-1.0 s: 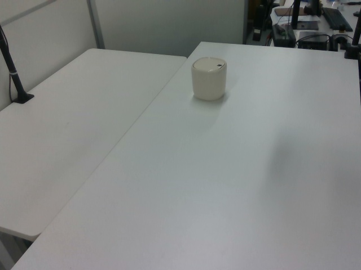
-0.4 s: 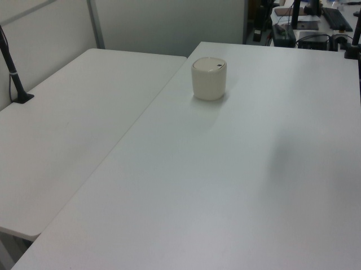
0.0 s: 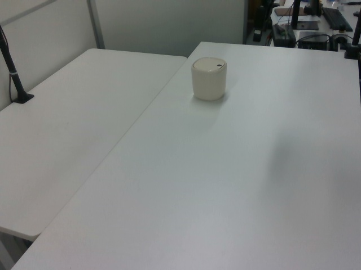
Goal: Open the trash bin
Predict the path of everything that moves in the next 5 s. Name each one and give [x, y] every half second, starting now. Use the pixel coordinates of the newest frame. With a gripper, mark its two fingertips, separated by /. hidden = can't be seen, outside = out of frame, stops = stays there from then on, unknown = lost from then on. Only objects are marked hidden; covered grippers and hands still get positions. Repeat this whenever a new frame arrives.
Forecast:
gripper: [263, 31]/[257, 41] [263, 31]/[257, 40] [262, 30]/[260, 40] [261, 31]/[260, 38] [244, 32]/[244, 32] [228, 44]/[227, 45] [218, 56]/[218, 56] [218, 63]/[217, 63] [217, 64]/[217, 64] [218, 47]/[218, 47] [231, 39]/[230, 39]

